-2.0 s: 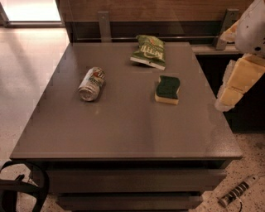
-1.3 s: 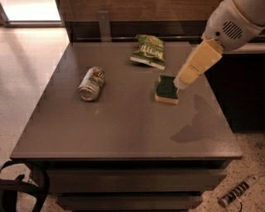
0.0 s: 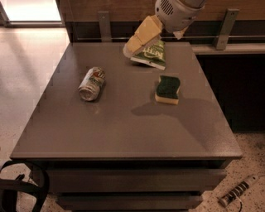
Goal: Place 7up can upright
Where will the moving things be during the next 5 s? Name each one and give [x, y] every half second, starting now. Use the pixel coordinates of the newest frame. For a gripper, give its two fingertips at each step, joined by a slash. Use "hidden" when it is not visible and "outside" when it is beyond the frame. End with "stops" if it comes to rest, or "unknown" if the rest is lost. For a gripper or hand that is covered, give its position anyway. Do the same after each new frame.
robot gripper with yellow fingers: [126, 55]/[178, 37] [112, 57]/[169, 42] [99, 59]/[160, 48] [82, 61]/[145, 56] [79, 60]/[140, 57] [76, 60]/[134, 65] [73, 58]/[130, 68] [69, 57]/[128, 71] [65, 61]/[125, 75] [65, 66]/[126, 80] [65, 69]/[125, 80]

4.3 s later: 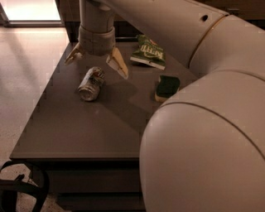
silver 7up can: [92, 84] [92, 84] [92, 84] [92, 84] [92, 84] [92, 84] [94, 84] [94, 83] [94, 82] [96, 77] [100, 65]
robot gripper with yellow fingers: [65, 64]/[126, 78] [65, 69]/[126, 80] [65, 70]/[125, 79] [65, 71]/[123, 81] [64, 72]/[121, 82] [69, 76]/[117, 84] [83, 83]/[104, 87] [83, 81]/[105, 85] [83, 80]/[106, 83] [84, 75]/[108, 78] [87, 64]/[113, 67]

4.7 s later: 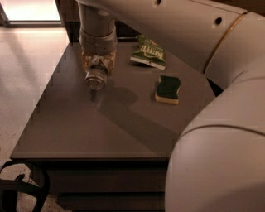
silver 7up can: [97, 72] [101, 61] [98, 55] [93, 51] [90, 51] [87, 52] [86, 61] [83, 71] [79, 65] [81, 57] [84, 56]
robot gripper with yellow fingers: [86, 71]/[111, 75] [88, 60]/[114, 63] [85, 54]/[112, 55] [81, 51]/[107, 49] [77, 52]/[102, 47] [75, 54]/[99, 49] [75, 64]/[98, 57] [73, 74]/[95, 67] [69, 69]/[91, 62] [71, 61]/[92, 54] [74, 60]/[95, 54]

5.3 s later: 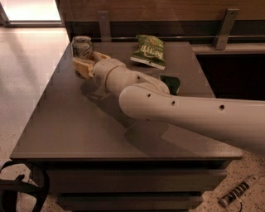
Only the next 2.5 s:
silver 7up can: [83, 56] [84, 60] [85, 67] [85, 72] [82, 74] [80, 75]
robot gripper with yellow fingers: [74, 61]/[95, 54] [75, 65]/[96, 57] [75, 71]/[96, 63] [74, 76]/[96, 69] [72, 79]/[93, 71] [70, 79]/[91, 72]

